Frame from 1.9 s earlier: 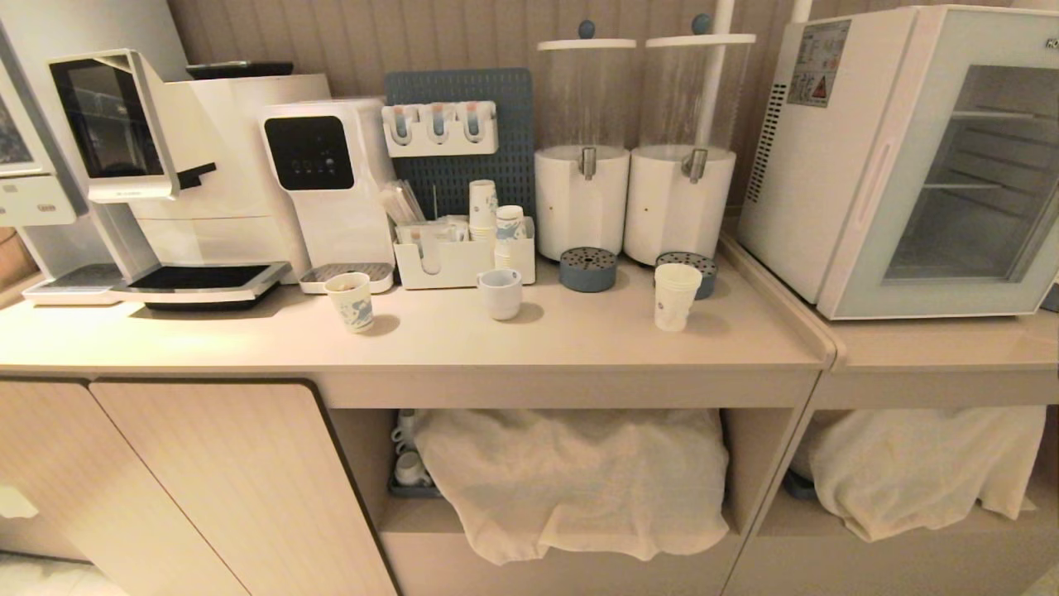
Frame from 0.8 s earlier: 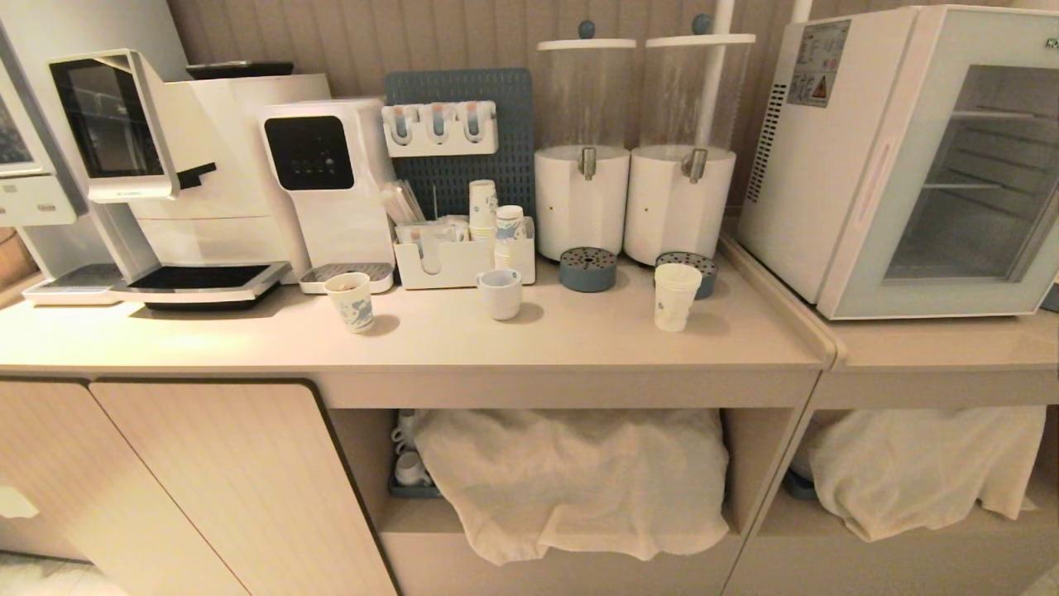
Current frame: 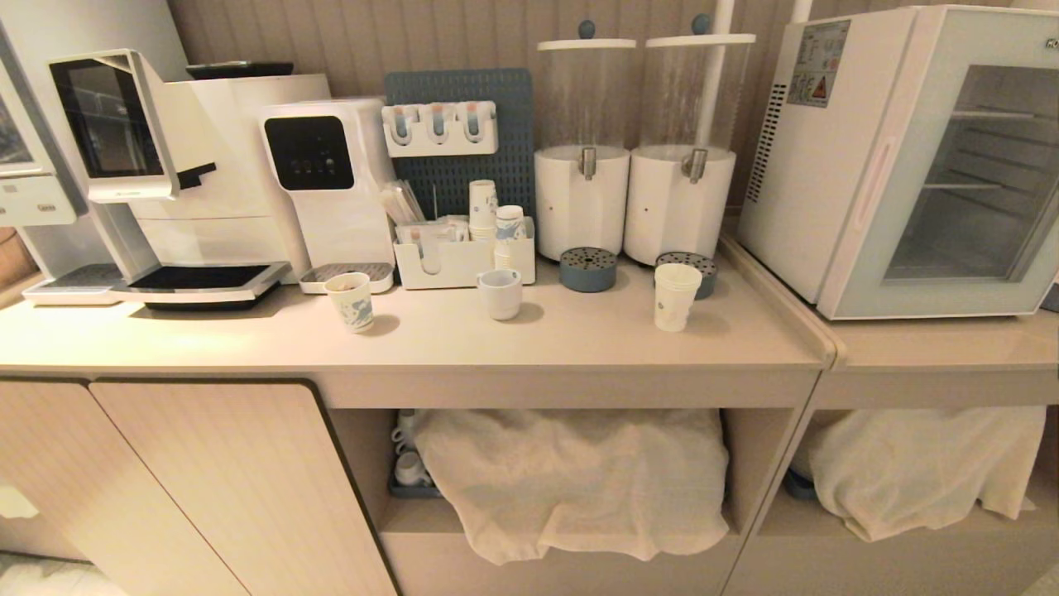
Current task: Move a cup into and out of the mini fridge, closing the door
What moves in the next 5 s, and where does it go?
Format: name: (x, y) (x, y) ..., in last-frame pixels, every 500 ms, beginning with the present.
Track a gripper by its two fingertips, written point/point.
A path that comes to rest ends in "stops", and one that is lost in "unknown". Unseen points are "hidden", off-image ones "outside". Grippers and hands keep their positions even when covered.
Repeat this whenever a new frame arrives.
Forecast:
white mini fridge glass door: (988, 171) (963, 171) (907, 171) (855, 171) (792, 171) (729, 171) (676, 171) (631, 172) (616, 172) stops

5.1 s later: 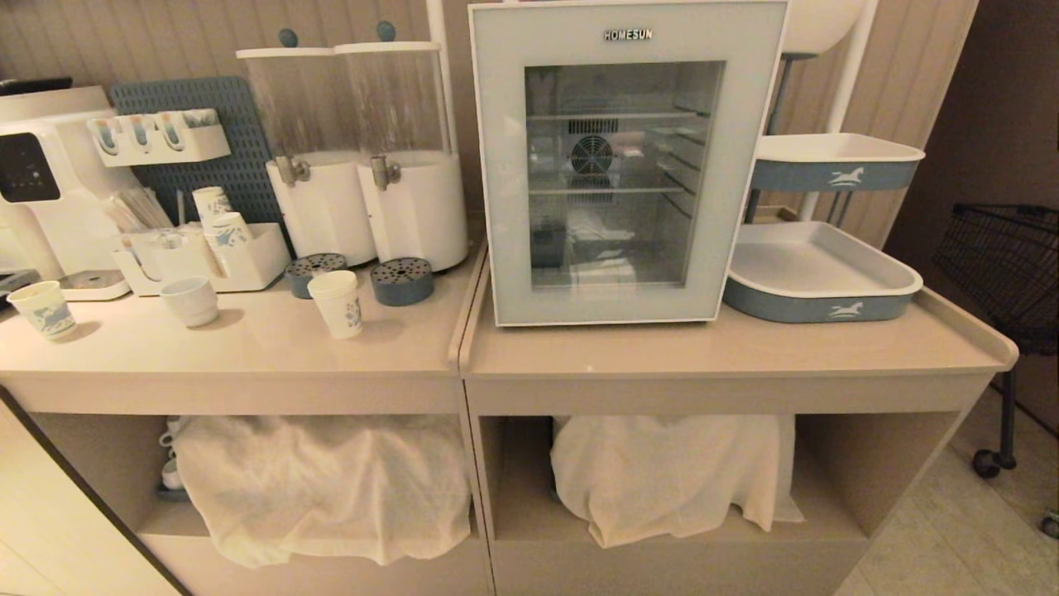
white mini fridge glass door: (616, 172) (634, 183) stops
robot's left gripper: outside outside outside outside outside outside (40, 323)/(45, 326) (281, 196)/(316, 214) (381, 220)/(401, 257) (412, 217)/(428, 256) (424, 209)/(444, 232)

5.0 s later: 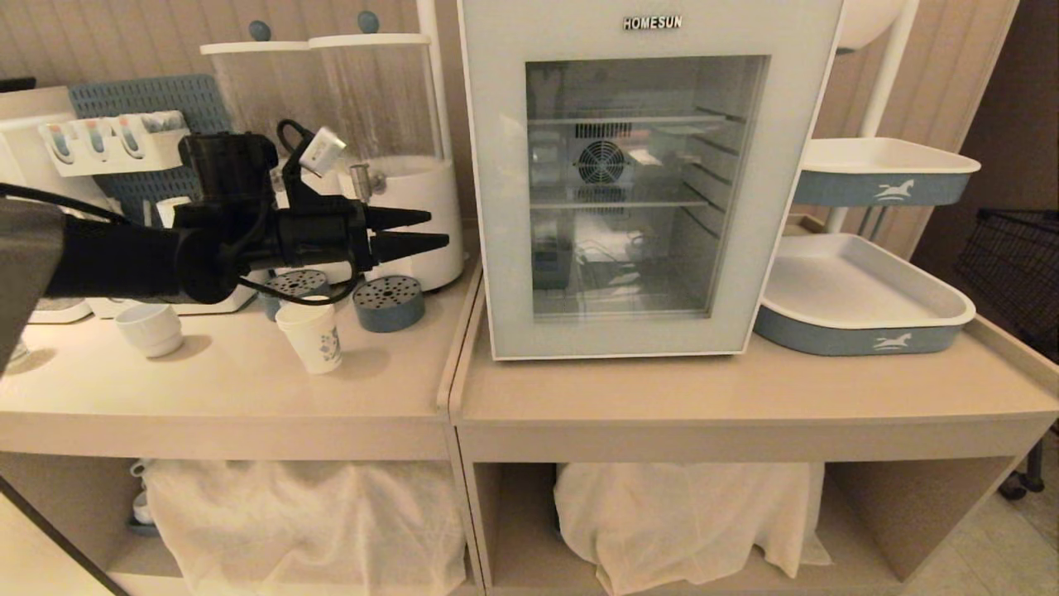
robot's left gripper: (424, 209)/(444, 232) (449, 214)/(458, 234) (457, 217)/(464, 239) (471, 224)/(478, 246) (476, 230)/(483, 253) (474, 228)/(481, 252) (478, 233)/(481, 255) (479, 236)/(480, 259) (467, 223)/(475, 246) (473, 223)/(486, 244) (487, 232)/(496, 251)

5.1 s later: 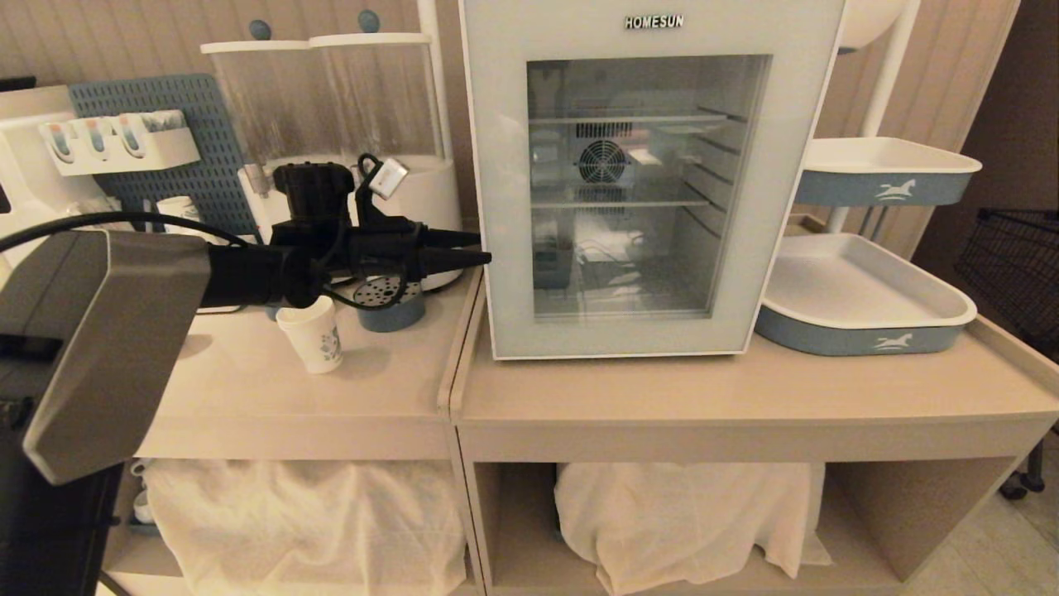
white mini fridge glass door: (637, 185) (637, 185) (637, 185) (637, 185) (637, 185) (637, 185) (637, 185) (638, 188) (646, 195) (656, 204) (667, 212)
robot's left gripper: (487, 233)/(495, 252) (485, 235)/(491, 257) (487, 231)/(492, 254) (477, 231)/(482, 253) (476, 231)/(482, 253) (487, 237)/(494, 259) (494, 245)/(494, 268) (493, 249)/(487, 272) (492, 260)/(480, 283) (496, 273)/(477, 302) (527, 302)/(504, 358)

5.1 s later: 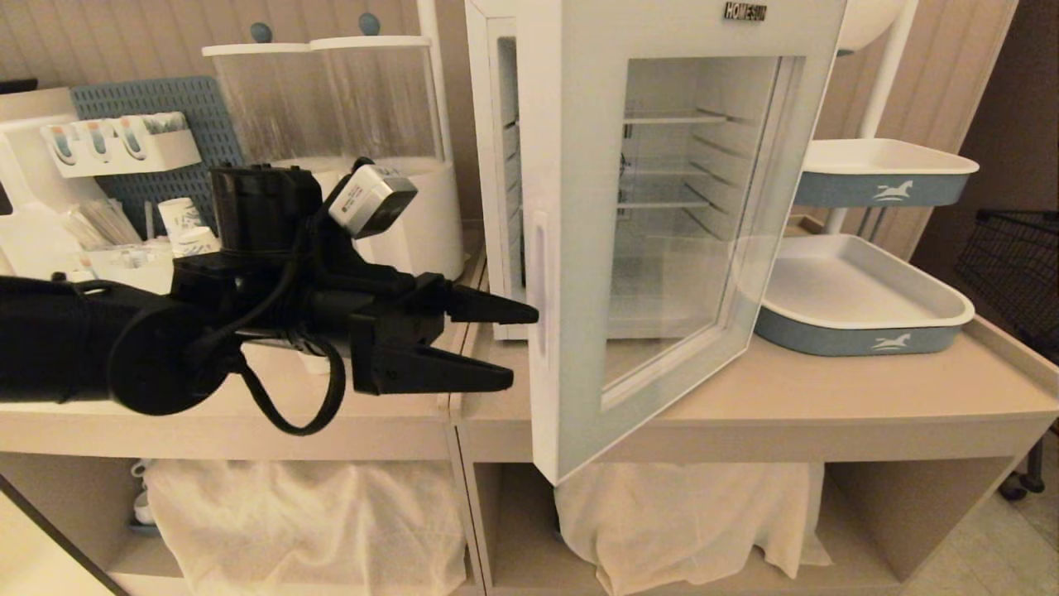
white mini fridge glass door: (668, 214) (677, 217) (686, 221) (693, 224) (695, 225) (696, 225) (713, 231) (741, 239) (813, 247) (887, 253) (910, 253)
robot's left gripper: (534, 307)/(510, 369) (613, 370)/(599, 514) (565, 375)/(544, 569) (520, 272)/(537, 348) (553, 255)/(580, 295) (580, 275)/(589, 322) (589, 287)/(585, 347) (649, 311)/(660, 394) (750, 370)/(815, 483) (865, 453)/outside (868, 483)/outside

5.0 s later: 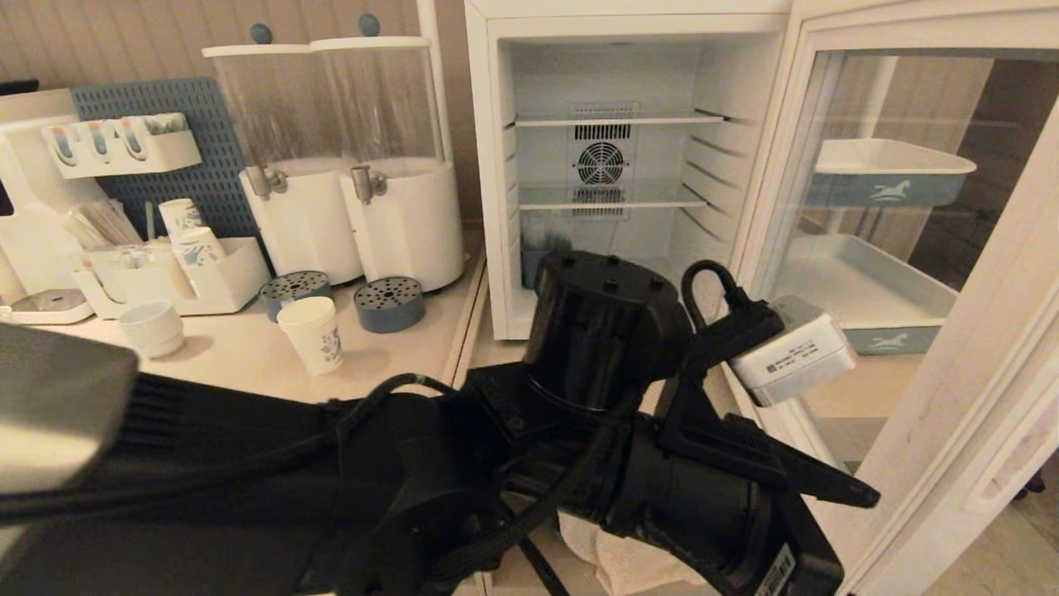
robot's left gripper: (868, 483)/outside (519, 271)/(576, 306) (320, 280)/(403, 307) outside/(76, 333) outside outside outside outside outside outside outside

